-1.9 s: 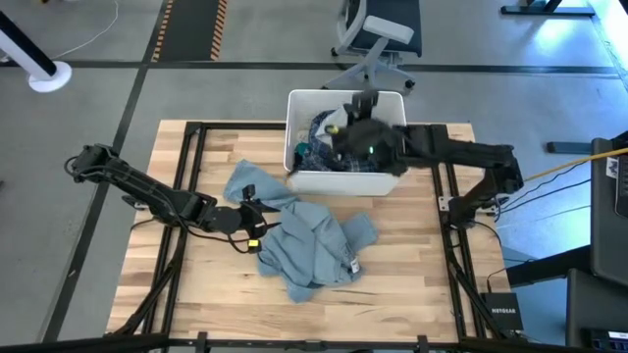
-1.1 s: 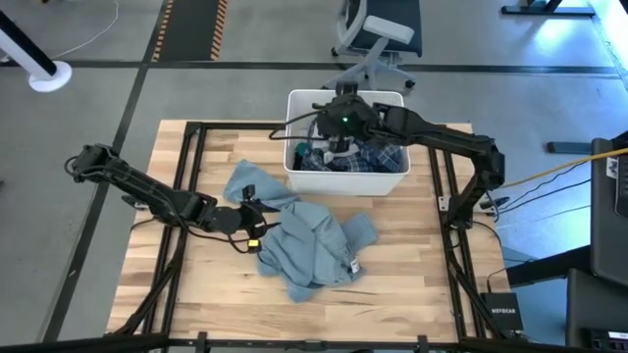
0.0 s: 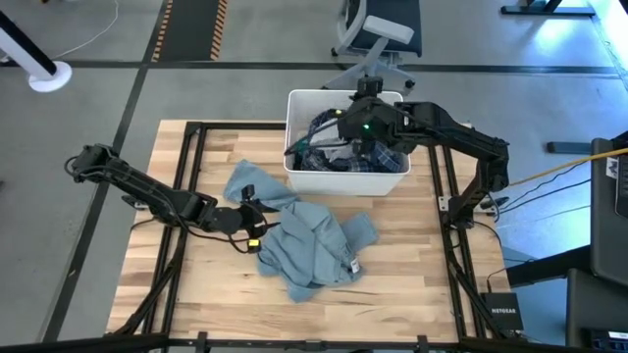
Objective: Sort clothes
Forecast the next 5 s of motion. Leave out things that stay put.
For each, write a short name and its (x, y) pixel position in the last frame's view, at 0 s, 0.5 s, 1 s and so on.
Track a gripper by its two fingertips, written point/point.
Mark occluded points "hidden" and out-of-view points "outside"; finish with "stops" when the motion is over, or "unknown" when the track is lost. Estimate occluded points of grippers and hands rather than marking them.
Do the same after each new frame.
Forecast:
robot's right gripper: (349, 114)/(351, 97) (367, 140)/(366, 124) (377, 152)/(376, 136) (365, 154)/(364, 140) (359, 148)/(358, 134) (353, 171)/(350, 154) (351, 240)/(343, 227) (376, 243)/(370, 232) (366, 261)/(360, 249) (347, 265)/(343, 253) (329, 259)/(326, 247)

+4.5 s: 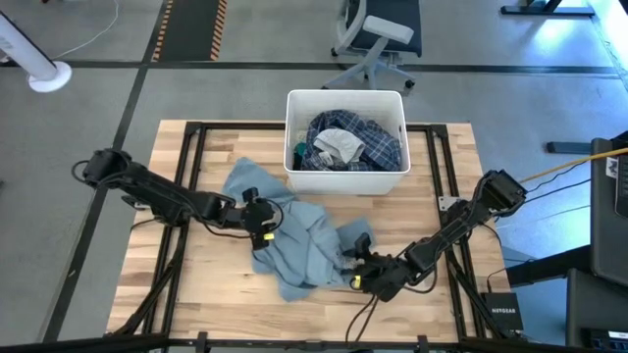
light blue shirt: (297, 233) (295, 233) (292, 232) (290, 231) (285, 229) (281, 227) (279, 226) (279, 225) (279, 224) (281, 221) (297, 192)
robot's left gripper: (275, 213)/(277, 223) (282, 216)/(284, 225) (283, 216)/(284, 226) (283, 218)/(284, 228) (283, 218)/(284, 228) (284, 219)/(285, 228) (291, 220)/(291, 230) (292, 221)/(292, 231) (293, 215)/(294, 225) (270, 191)/(274, 202) (262, 188)/(267, 198)
robot's right gripper: (347, 265)/(343, 253) (329, 259)/(326, 247) (329, 254)/(325, 243) (314, 251)/(309, 242) (310, 247)/(305, 238) (299, 243)/(291, 231) (296, 237)/(287, 226) (294, 238)/(286, 229) (292, 238)/(290, 236) (297, 230)/(296, 227) (317, 186)/(317, 182)

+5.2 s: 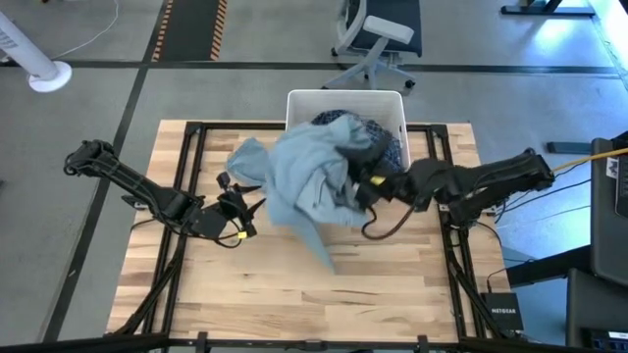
light blue shirt: (305, 177) (323, 137) (342, 97) (338, 101) (329, 116) (321, 131) (321, 134) (323, 133) (325, 132) (322, 130) (317, 128)
robot's right gripper: (333, 157)/(334, 153) (381, 64)/(385, 59) (415, 38)/(418, 34) (370, 86)/(372, 83) (350, 121)/(352, 113) (365, 127)/(368, 106) (329, 180)/(323, 160) (290, 198)/(279, 188) (288, 173)/(280, 163) (280, 166)/(278, 163) (274, 135)/(273, 134)

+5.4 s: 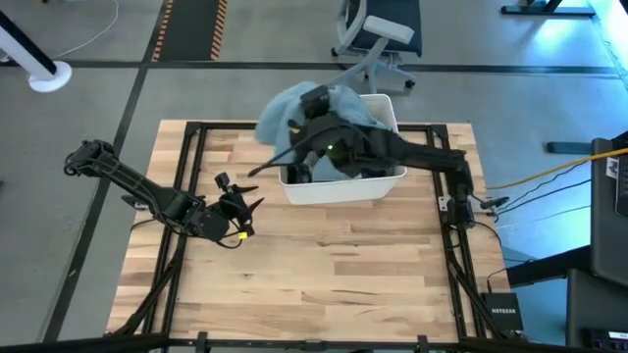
light blue shirt: (320, 128) (325, 136) (326, 140) (335, 143) (338, 143) (339, 143) (338, 142) (337, 131) stops
robot's left gripper: (259, 188)/(264, 198) (259, 188)/(264, 198) (258, 188)/(263, 198) (258, 189)/(263, 199) (259, 190)/(264, 200) (259, 190)/(264, 200) (259, 190)/(264, 200) (259, 190)/(264, 200) (261, 192)/(265, 202) (262, 199)/(264, 205) (264, 209)/(264, 210)
robot's right gripper: (307, 95)/(307, 94) (339, 125)/(339, 124) (342, 155)/(342, 154) (358, 156)/(356, 149) (360, 159)/(357, 144) (344, 221)/(337, 207) (348, 204)/(343, 193) (340, 183)/(336, 171) (345, 212)/(340, 199) (365, 213)/(363, 204) (381, 211)/(381, 211)

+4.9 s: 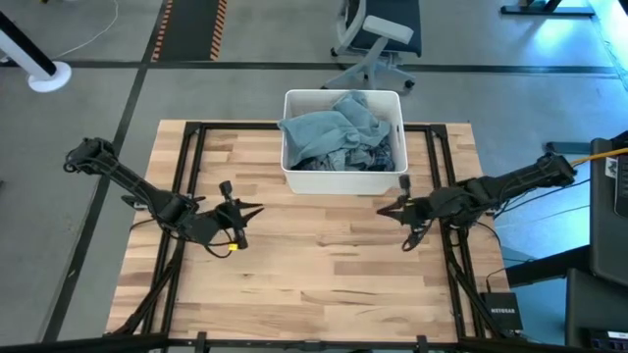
robot's left gripper: (264, 205)/(265, 207) (256, 216)/(256, 216) (250, 217)/(250, 217) (249, 216)/(249, 216) (248, 215)/(248, 215) (248, 215)/(248, 215) (248, 215)/(248, 215) (246, 218)/(246, 219) (247, 195)/(247, 195) stops
robot's right gripper: (377, 214)/(376, 213) (385, 218)/(385, 217) (383, 224)/(383, 223) (379, 210)/(379, 210) (384, 202)/(384, 202) stops

